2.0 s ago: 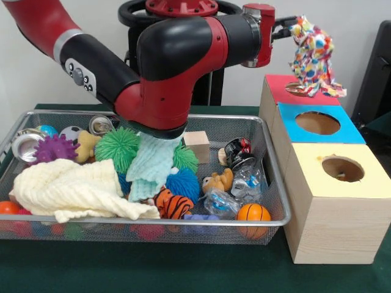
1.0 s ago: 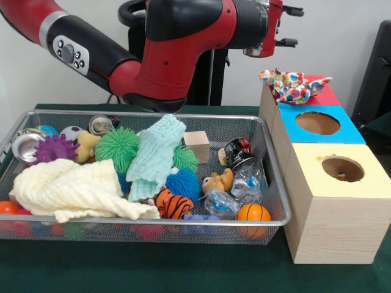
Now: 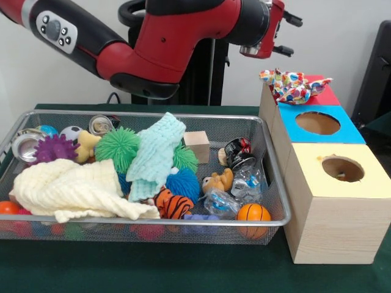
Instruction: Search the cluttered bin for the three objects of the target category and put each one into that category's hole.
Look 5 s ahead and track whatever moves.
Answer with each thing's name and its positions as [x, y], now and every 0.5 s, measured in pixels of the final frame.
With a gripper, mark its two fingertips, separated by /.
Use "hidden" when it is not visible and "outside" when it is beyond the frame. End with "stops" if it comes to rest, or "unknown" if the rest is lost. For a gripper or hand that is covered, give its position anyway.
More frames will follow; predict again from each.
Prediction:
gripper: [302, 27]/[296, 49] [293, 30]/[286, 52] [298, 27]/[292, 48] outside outside outside outside outside outside outside/[387, 82] outside

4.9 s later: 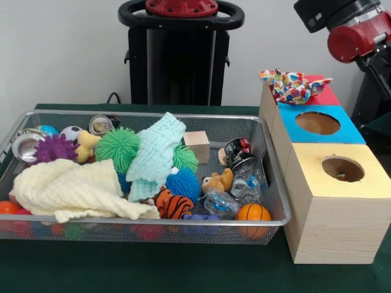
gripper: outside [379, 69]/[360, 73] [287, 38]/[259, 35] [237, 37]/[207, 33] [263, 56]/[238, 56] [295, 61]/[273, 65] [308, 62]/[288, 67] [323, 75]/[303, 81] [319, 88]/[300, 93] [299, 91]/[280, 95] [290, 91]/[272, 95]

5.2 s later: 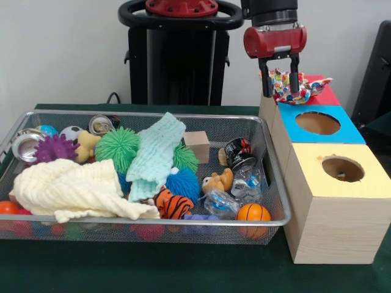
gripper: [290, 91]/[271, 95] [290, 94]/[270, 97] [293, 87]/[273, 91] [283, 83]/[276, 85] [279, 83]/[279, 83] [282, 82]/[282, 82] [292, 79]/[272, 83] [295, 78]/[276, 83] [299, 82]/[281, 86] [298, 84]/[281, 87] [284, 87]/[280, 88]

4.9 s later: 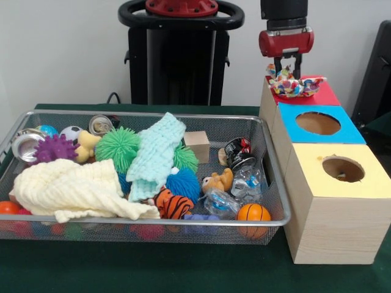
crumpled polka-dot wrapping paper: [293, 84] [291, 84] [291, 85] [292, 97] [312, 94] [330, 89] [345, 90] [354, 103] [355, 112] [348, 109] [348, 102]
gripper: [298, 85]/[280, 88] [282, 87]/[282, 87] [281, 87]/[281, 87] [281, 88]/[281, 88] [297, 90]/[297, 90] [316, 86]/[316, 86] [333, 82]/[333, 82] [342, 93]/[342, 93] [350, 107]/[350, 107] [344, 109]/[344, 109] [336, 103]/[336, 103]

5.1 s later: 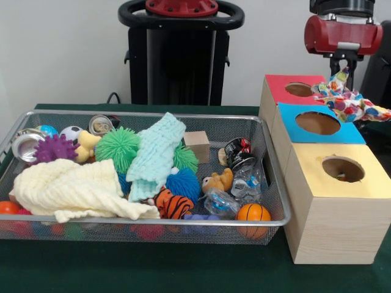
crumpled polka-dot wrapping paper: [348, 101] [355, 111] [364, 144] [336, 170] [327, 176] [317, 182] [313, 184] [317, 179] [332, 168] [361, 151] [364, 150]
gripper: [337, 100]/[337, 100] [347, 113]/[347, 113] [357, 147]/[357, 147] [320, 171]/[320, 171] [311, 174]/[311, 174] [304, 188]/[304, 188] [310, 189]/[310, 189] [310, 189]/[310, 189] [336, 171]/[336, 171] [359, 149]/[359, 149] [360, 148]/[360, 148]

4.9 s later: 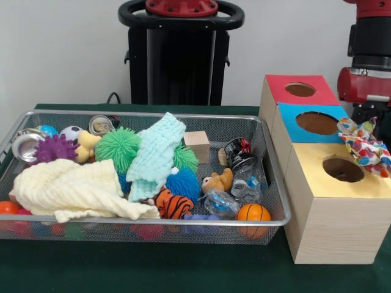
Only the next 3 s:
crumpled polka-dot wrapping paper: [367, 148] [357, 160] [354, 171] [346, 169] [348, 162] [348, 160] [346, 164]
gripper: [363, 147]/[363, 147] [354, 162]/[354, 162] [349, 171]/[349, 171] [336, 177]/[336, 177] [323, 184]/[323, 184] [326, 178]/[326, 178] [326, 177]/[326, 177]

